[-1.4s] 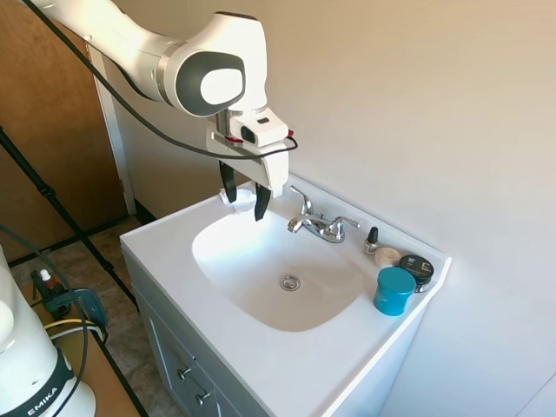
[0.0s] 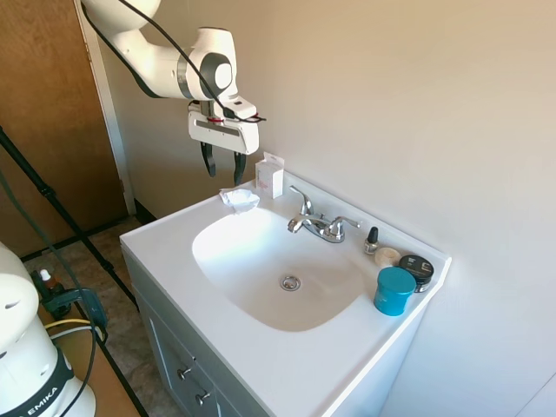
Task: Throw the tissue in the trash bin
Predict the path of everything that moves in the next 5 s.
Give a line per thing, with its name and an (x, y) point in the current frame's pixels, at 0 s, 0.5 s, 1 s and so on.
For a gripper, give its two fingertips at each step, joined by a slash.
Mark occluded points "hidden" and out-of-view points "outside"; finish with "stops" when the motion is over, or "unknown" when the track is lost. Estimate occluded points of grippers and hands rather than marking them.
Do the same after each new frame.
white tissue: (240, 200) (240, 200) (241, 201) (243, 199) (231, 194) (218, 189) (208, 185) hidden hidden hidden hidden
robot gripper: (213, 176)/(237, 185) (222, 190)/(244, 199) (225, 193)/(245, 202) (231, 196)/(241, 202) (221, 191)/(228, 195) (210, 185)/(215, 188) (198, 185)/(202, 187) (185, 202)/(189, 204) (177, 214)/(181, 215) (175, 216)/(181, 217) (172, 215)/(186, 218)

